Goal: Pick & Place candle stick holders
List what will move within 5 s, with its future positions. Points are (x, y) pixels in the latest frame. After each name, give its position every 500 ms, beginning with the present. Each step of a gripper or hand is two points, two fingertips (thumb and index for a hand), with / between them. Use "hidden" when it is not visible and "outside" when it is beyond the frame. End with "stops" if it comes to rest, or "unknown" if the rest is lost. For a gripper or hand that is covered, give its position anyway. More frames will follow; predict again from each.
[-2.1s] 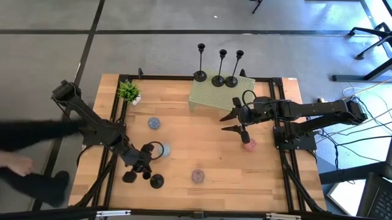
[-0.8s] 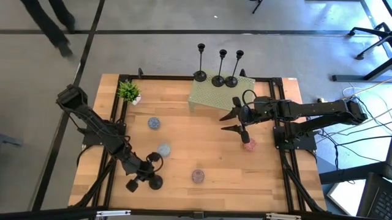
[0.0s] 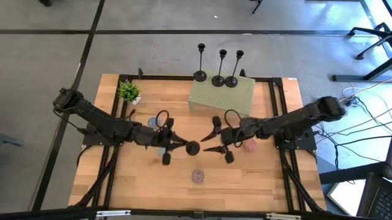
black candlestick holder: (192, 147) (193, 141) (192, 140) (192, 139) (183, 136) (185, 133) (186, 133) (187, 133) (194, 137) (207, 131) (228, 113)
robot's left gripper: (189, 143)/(189, 144) (191, 136)/(191, 136) (190, 136)/(190, 137) (190, 136)/(190, 136) (190, 135)/(190, 138) (189, 134)/(190, 138) (189, 134)/(189, 138) (189, 132)/(189, 138) (188, 127)/(189, 134) stops
robot's right gripper: (203, 149)/(200, 141) (188, 138)/(187, 130) (180, 136)/(180, 129) (180, 132)/(180, 131) (180, 133)/(180, 131) (186, 129)/(186, 128) (190, 130)/(190, 128) (190, 129)/(190, 128) (192, 135)/(192, 133) (208, 128)/(208, 127) (229, 109)/(230, 108)

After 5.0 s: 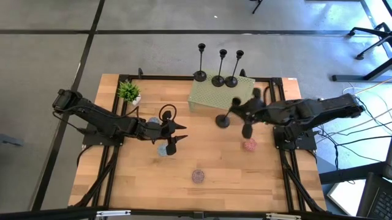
black candlestick holder: (228, 113) (252, 82) (250, 76) (248, 72) (246, 71) (246, 73) (246, 73) (247, 74) stops
robot's right gripper: (229, 109)/(230, 108) (253, 78)/(254, 77) (255, 69)/(256, 69) (250, 68)/(251, 67) (248, 68)/(249, 67) (247, 69)/(249, 69) (246, 70)/(247, 69) (248, 72)/(249, 71) (249, 72)/(251, 71) (250, 72)/(251, 71) (249, 74)/(254, 71)

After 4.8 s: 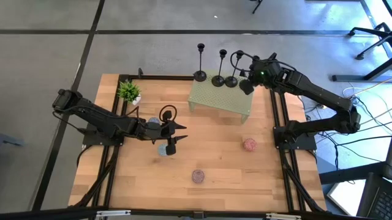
passer-by's hand: outside outside outside outside (30, 50)/(35, 54) (48, 59)/(55, 59) outside outside outside outside outside
robot's left gripper: (187, 129)/(188, 136) (187, 128)/(188, 135) (191, 109)/(193, 116) (189, 81)/(192, 87) (193, 70)/(196, 76) (199, 65)/(202, 70) (201, 64)/(202, 66) (201, 64)/(201, 64) (200, 63)/(200, 64) (202, 62)/(204, 67) (201, 61)/(204, 66)
robot's right gripper: (249, 74)/(252, 71) (252, 78)/(258, 73) (256, 95)/(261, 92) (247, 112)/(251, 106) (244, 119)/(245, 112) (243, 125)/(243, 118) stops

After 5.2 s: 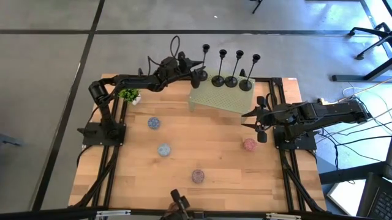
robot's left gripper: (203, 62)/(205, 66) (204, 60)/(205, 62) (207, 64)/(207, 64) (207, 64)/(207, 65) (206, 64)/(208, 68) (202, 66)/(205, 73) (186, 96)/(186, 103) (171, 141)/(170, 150) (164, 148)/(163, 159) (164, 142)/(162, 154) (165, 140)/(164, 152)
robot's right gripper: (242, 124)/(242, 117) (242, 124)/(242, 117) (242, 124)/(242, 117) (242, 124)/(242, 117) (241, 124)/(241, 116) (240, 123)/(240, 115) (238, 123)/(239, 116) (231, 129)/(233, 123) (228, 141)/(228, 135) stops

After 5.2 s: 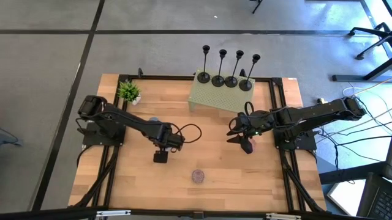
robot's left gripper: (165, 140)/(164, 152) (165, 141)/(164, 152) (163, 139)/(161, 151) (162, 139)/(161, 150) (163, 137)/(163, 149) (163, 138)/(163, 150) (161, 138)/(160, 151) (164, 138)/(164, 151) (163, 138)/(162, 151) (163, 140)/(162, 150) (187, 132)/(185, 143)

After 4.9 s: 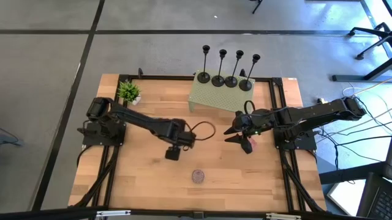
robot's left gripper: (180, 136)/(178, 147) (194, 101)/(195, 113) (196, 89)/(201, 99) (197, 86)/(201, 98) (198, 86)/(202, 99) (171, 90)/(175, 105) (151, 103)/(155, 117) (152, 114)/(155, 126) (149, 114)/(156, 123) (151, 116)/(159, 124) (155, 120)/(162, 128)

